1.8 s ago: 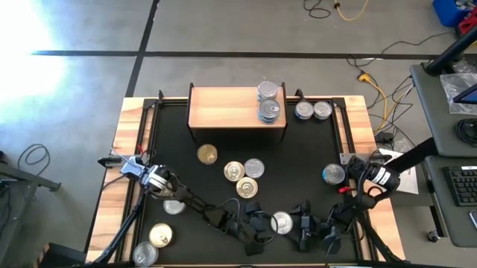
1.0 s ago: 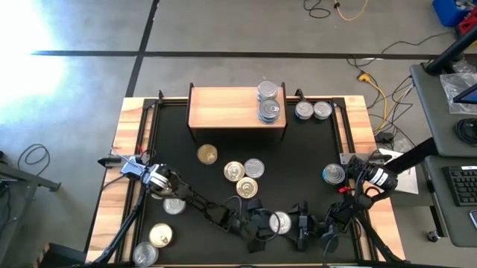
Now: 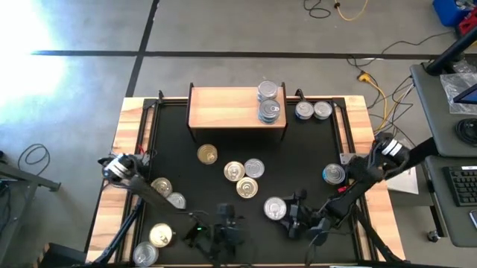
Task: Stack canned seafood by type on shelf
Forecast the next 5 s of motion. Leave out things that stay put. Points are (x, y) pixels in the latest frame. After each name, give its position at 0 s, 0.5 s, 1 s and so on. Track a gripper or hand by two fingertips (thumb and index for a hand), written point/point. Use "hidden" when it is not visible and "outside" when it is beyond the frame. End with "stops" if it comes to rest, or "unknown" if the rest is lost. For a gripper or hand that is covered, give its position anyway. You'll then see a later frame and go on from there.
silver-lidded can: (275, 208) (257, 175) (238, 141) (228, 119) (229, 114) (230, 113) (232, 114) (235, 113) (240, 106) (245, 100) (247, 97)
left gripper: (249, 246)/(246, 218) (233, 225)/(230, 198) (217, 204)/(213, 179) (209, 176)/(205, 154) (211, 135)/(208, 123) (226, 118)/(224, 109) (236, 117)/(238, 107) (240, 119)/(245, 108) (243, 113)/(249, 102) (245, 108)/(253, 96) (247, 105)/(254, 93)
right gripper: (270, 217)/(274, 199) (253, 183)/(255, 166) (235, 150)/(236, 133) (225, 128)/(225, 112) (226, 122)/(226, 106) (226, 121)/(227, 106) (228, 122)/(229, 106) (232, 123)/(233, 105) (240, 122)/(241, 101) (247, 122)/(250, 97) (253, 123)/(255, 98)

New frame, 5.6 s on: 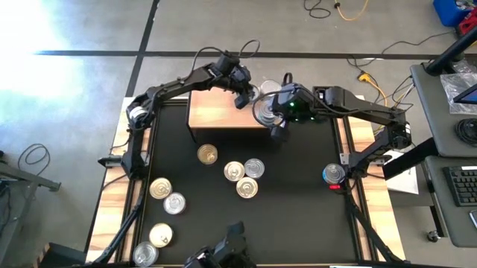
silver-lidded can: (304, 111) hidden (304, 111) (304, 111) (304, 111) (304, 111) (304, 111) (304, 111) (303, 112) (303, 111) (311, 128)
left gripper: (248, 102)/(256, 90) (244, 103)/(253, 92) (244, 103)/(253, 92) (246, 102)/(255, 89) (245, 103)/(253, 86) (242, 112)/(249, 92) (242, 156)/(244, 136) (238, 169)/(240, 149) (233, 181)/(236, 161) (228, 191)/(233, 170) (222, 206)/(226, 185)
right gripper: (260, 124)/(261, 100) (274, 127)/(276, 103) (291, 158)/(294, 137) (299, 165)/(300, 146) (298, 165)/(299, 148) (297, 165)/(298, 153) (301, 162)/(301, 141) (300, 143)/(300, 123) (300, 125)/(300, 105) (297, 118)/(303, 103) (304, 135)/(309, 119)
hand on the left: outside (209, 260)/(227, 241) (203, 264)/(218, 246) (208, 259)/(219, 239) (208, 260)/(219, 238) outside outside outside outside outside outside

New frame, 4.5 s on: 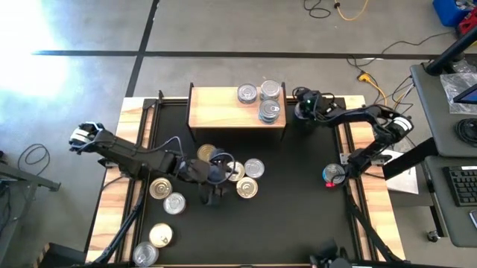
silver-lidded can: (303, 111) (311, 128) (303, 155) (291, 186) (287, 200) (287, 201) (286, 202) (282, 210) (278, 217) (277, 220) (277, 228)
left gripper: (228, 191)/(233, 170) (222, 206)/(226, 185) (219, 216)/(223, 196) (217, 224)/(221, 205) (233, 229)/(234, 211) (252, 240)/(250, 223) (264, 250)/(262, 232) (270, 242)/(269, 220) (276, 233)/(277, 209) (278, 232)/(281, 211) (276, 238)/(282, 219)
right gripper: (297, 118)/(303, 103) (304, 135)/(309, 119) (295, 161)/(304, 147) (282, 190)/(295, 178) (278, 203)/(294, 194) (278, 204)/(294, 194) (277, 206)/(291, 194) (274, 215)/(285, 201) (271, 224)/(280, 207) (272, 229)/(280, 209) (273, 238)/(282, 213)

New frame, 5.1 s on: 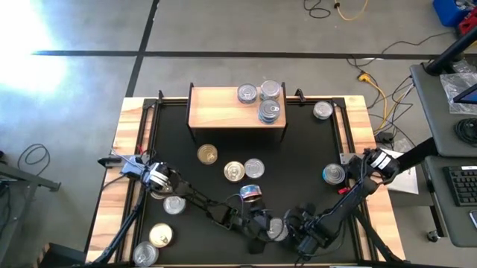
silver-lidded can: (277, 229) (272, 223) (267, 217) (257, 186) (238, 118) (242, 94) (247, 89) stops
left gripper: (276, 239)/(282, 221) (272, 233)/(277, 215) (268, 227)/(272, 209) (257, 196)/(262, 178) (238, 127)/(244, 112) (241, 104)/(248, 90) (244, 98)/(253, 85) stops
right gripper: (274, 240)/(282, 214) (276, 233)/(284, 208) (279, 227)/(286, 203) (277, 211)/(283, 187) (268, 179)/(272, 155) (255, 118)/(257, 102) (252, 96)/(255, 91) (251, 92)/(253, 88) (250, 91)/(252, 87) stops

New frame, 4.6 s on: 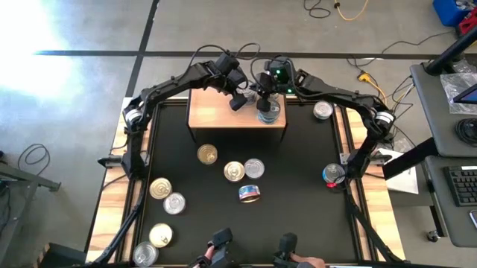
left gripper: (245, 99)/(254, 86) (245, 99)/(254, 86) (245, 98)/(254, 86) (244, 98)/(253, 86) (243, 100)/(253, 83) (240, 100)/(250, 81) (228, 109)/(236, 89) (210, 147)/(213, 125) (204, 174)/(206, 152) (213, 184)/(215, 164) (227, 187)/(230, 168)
right gripper: (249, 89)/(251, 86) (247, 90)/(250, 86) (246, 91)/(248, 87) (244, 92)/(247, 86) (244, 95)/(246, 83) (243, 98)/(245, 80) (244, 98)/(247, 81) (240, 130)/(242, 112) (240, 177)/(241, 158) (246, 196)/(245, 178) (250, 199)/(247, 182)

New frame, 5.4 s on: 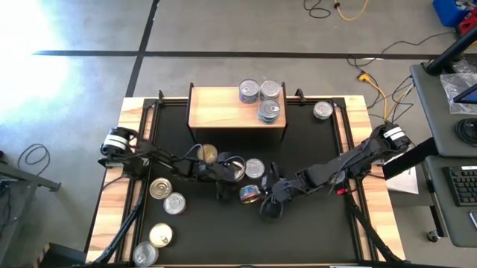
gold-lidded can with blue label: (250, 194) (249, 193) (247, 196) (250, 198) (254, 201) (252, 203) (244, 204) (236, 204) (236, 202) (241, 198) (245, 194)
left gripper: (238, 189)/(242, 172) (235, 191)/(239, 176) (233, 195)/(236, 182) (230, 191)/(233, 179) (228, 186)/(231, 177) (226, 186)/(229, 178) (225, 192)/(229, 182) (225, 197)/(229, 187) (227, 200)/(231, 189) (231, 200)/(234, 191) (235, 201)/(238, 192)
right gripper: (253, 202)/(250, 185) (251, 201)/(245, 186) (247, 205)/(242, 188) (250, 207)/(245, 191) (252, 210)/(248, 193) (251, 212)/(247, 195) (243, 213)/(240, 195) (234, 213)/(234, 196) (240, 215)/(242, 197) (254, 216)/(260, 200) (269, 217)/(277, 203)

